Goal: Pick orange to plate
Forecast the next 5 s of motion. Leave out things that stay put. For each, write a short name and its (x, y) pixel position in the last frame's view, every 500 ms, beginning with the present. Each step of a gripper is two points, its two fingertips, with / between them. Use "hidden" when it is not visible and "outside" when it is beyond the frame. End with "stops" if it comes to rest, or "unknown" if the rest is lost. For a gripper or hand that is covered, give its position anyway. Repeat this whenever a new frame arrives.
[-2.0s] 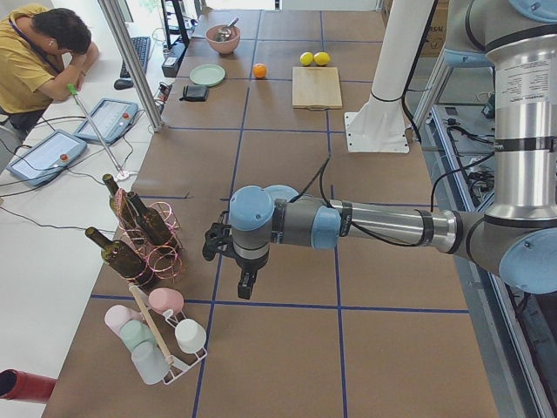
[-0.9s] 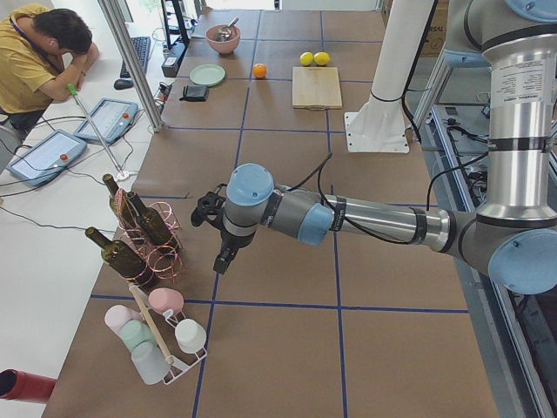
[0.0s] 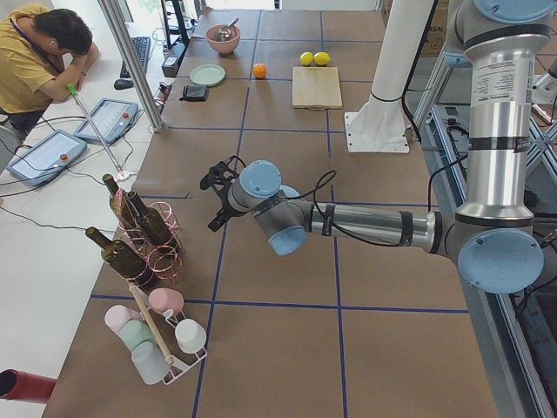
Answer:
light blue plate: (279, 205) (279, 205) (279, 205) (279, 205) (278, 206) (270, 189) (262, 171) (254, 152) (253, 131) (258, 129) (262, 128)
left gripper: (211, 230)/(215, 225) (232, 233)/(235, 227) (253, 236)/(254, 230) (267, 236)/(267, 231) (270, 232)/(270, 227) (263, 213)/(264, 208) (256, 192)/(257, 188) (249, 172)/(250, 168) (249, 147)/(249, 144) (246, 149)/(247, 145) (243, 150)/(245, 146)

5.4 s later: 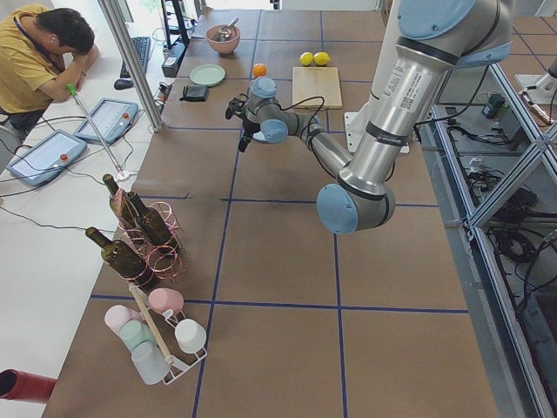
orange: (259, 71) (259, 71) (259, 71) (259, 71) (259, 71) (259, 71) (259, 71) (259, 71) (258, 73) (255, 86) (258, 104)
left gripper: (241, 152)/(243, 147) (212, 202)/(215, 196) (212, 269)/(216, 262) (228, 300)/(231, 293) (239, 309)/(242, 302) (239, 310)/(243, 303) (240, 310)/(243, 303) (240, 310)/(243, 303) (241, 311)/(244, 304) (246, 315)/(250, 308) (248, 315)/(252, 308)
right gripper: outside (268, 19)/(268, 17) (264, 25)/(265, 23) (263, 42)/(264, 39) (265, 61)/(265, 58) (265, 69)/(265, 65) (264, 73)/(264, 68) (262, 74)/(262, 69) (260, 78)/(260, 72) (257, 92)/(257, 85) (259, 109)/(260, 102)

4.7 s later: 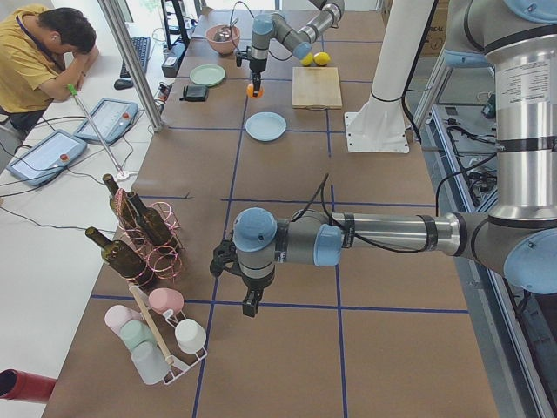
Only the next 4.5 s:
orange: (254, 91) (259, 110) (263, 124) stops
right gripper: (256, 96)/(257, 89) (261, 115)/(262, 108) (264, 129)/(265, 122) (262, 128)/(262, 120) (251, 87)/(251, 82) (242, 55)/(243, 50) outside outside outside outside

